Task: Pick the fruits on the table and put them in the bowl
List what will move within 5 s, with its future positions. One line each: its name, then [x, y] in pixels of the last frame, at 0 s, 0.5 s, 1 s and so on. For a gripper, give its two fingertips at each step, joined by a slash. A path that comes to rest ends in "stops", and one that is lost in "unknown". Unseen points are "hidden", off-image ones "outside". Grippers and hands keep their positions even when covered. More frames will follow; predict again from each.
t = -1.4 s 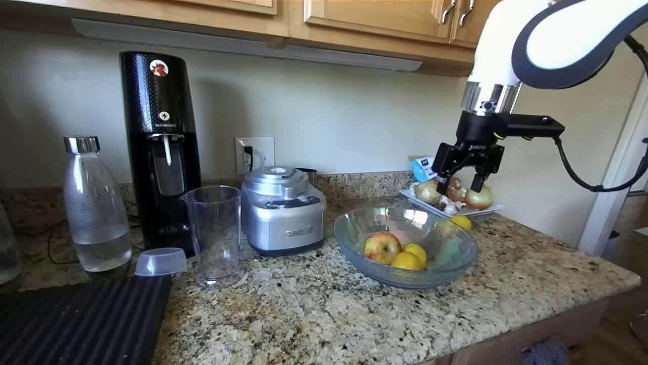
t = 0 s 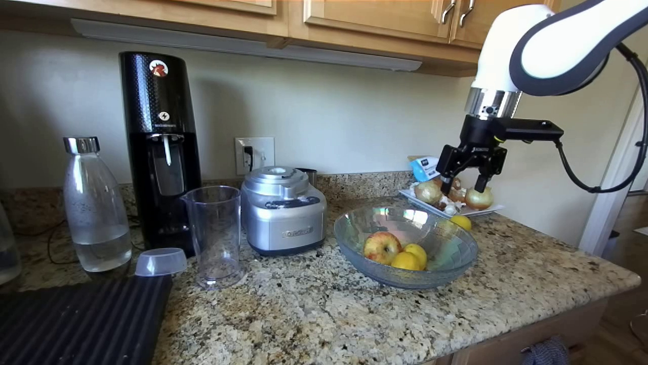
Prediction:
yellow lemon: [444, 229] [444, 229] [444, 229] [444, 229] [444, 229] [444, 229] [444, 229] [445, 227] [443, 220] [434, 210] [425, 199]
gripper: [477, 191]/[446, 192] [484, 196]/[454, 199] [483, 196]/[453, 198] [482, 199]/[449, 198] [475, 211]/[441, 207] [465, 226]/[433, 223] [460, 232]/[432, 229] [456, 233]/[436, 230] [454, 216]/[435, 213] [450, 188]/[430, 184] [430, 191]/[410, 188]

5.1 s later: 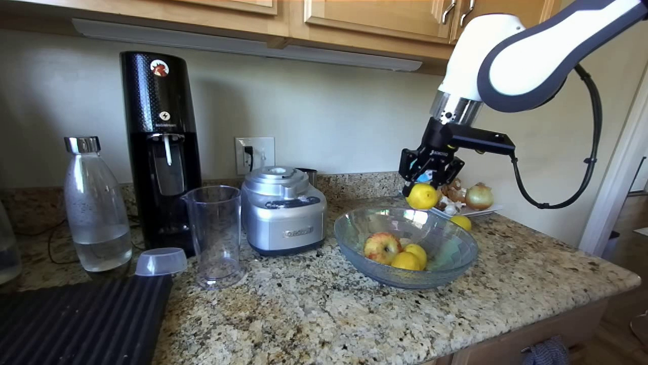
yellow lemon: [422, 197] [412, 217] [401, 237] stops
gripper: [427, 197]/[406, 195] [419, 218]/[398, 219] [430, 206]/[401, 207] [460, 177]/[431, 176] [479, 183]/[448, 180] [479, 205]/[447, 200] [473, 216]/[443, 210] [473, 224]/[442, 218] [475, 224]/[444, 218] [478, 229]/[446, 223] [475, 233]/[449, 227]

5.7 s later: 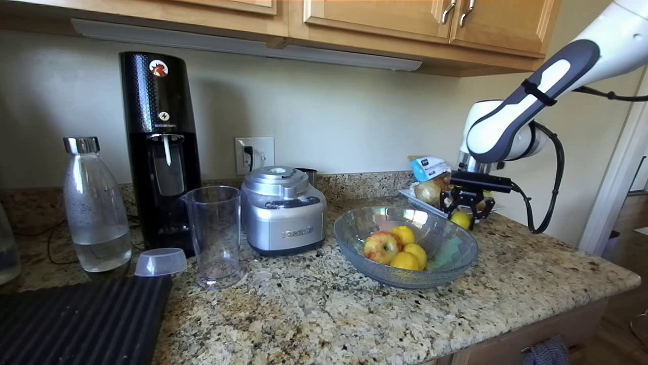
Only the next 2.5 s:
yellow lemon: [461, 220] [458, 193] [441, 185] [425, 201] [416, 228] [412, 237]
gripper: [470, 229]/[450, 225] [468, 202]/[447, 197] [451, 184]/[432, 181] [431, 207]/[414, 207] [424, 239]/[408, 241] [433, 209]/[411, 211]

